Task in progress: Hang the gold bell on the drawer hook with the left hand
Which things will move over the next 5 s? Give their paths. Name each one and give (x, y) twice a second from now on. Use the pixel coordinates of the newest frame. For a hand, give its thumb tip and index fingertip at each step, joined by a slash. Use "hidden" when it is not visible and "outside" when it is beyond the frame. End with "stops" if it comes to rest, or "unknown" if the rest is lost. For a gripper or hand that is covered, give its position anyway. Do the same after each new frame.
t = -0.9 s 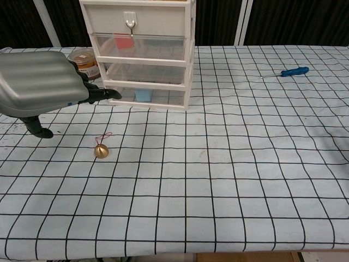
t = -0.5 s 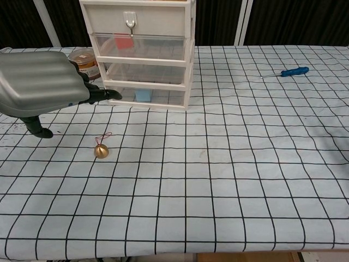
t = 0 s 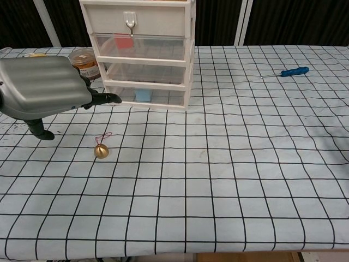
gold bell with red string: (101, 151) (101, 151) (101, 151) (101, 151) (101, 151) (101, 151) (101, 149) (102, 115) (115, 63) (124, 39) (119, 31)
left robot hand: (53, 137)/(120, 101) (69, 147)/(115, 124) (77, 152)/(113, 132) (85, 156)/(113, 140) (89, 156)/(111, 144) (92, 154)/(109, 145) (92, 150)/(108, 143) (93, 116)/(110, 110) (105, 65)/(123, 57) (114, 41)/(131, 33) (109, 34)/(126, 24)

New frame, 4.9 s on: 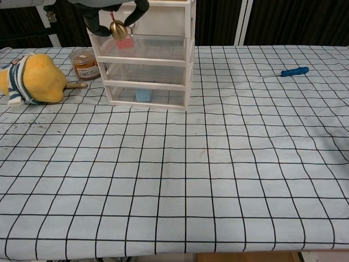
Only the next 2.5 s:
gold bell with red string: (118, 30) (119, 34) (120, 39) (120, 43) (140, 71) (137, 83)
left robot hand: (109, 33)/(126, 23) (110, 37)/(127, 28) (111, 41)/(127, 33) (111, 45)/(127, 37) (99, 60)/(133, 41) (79, 67)/(122, 35)

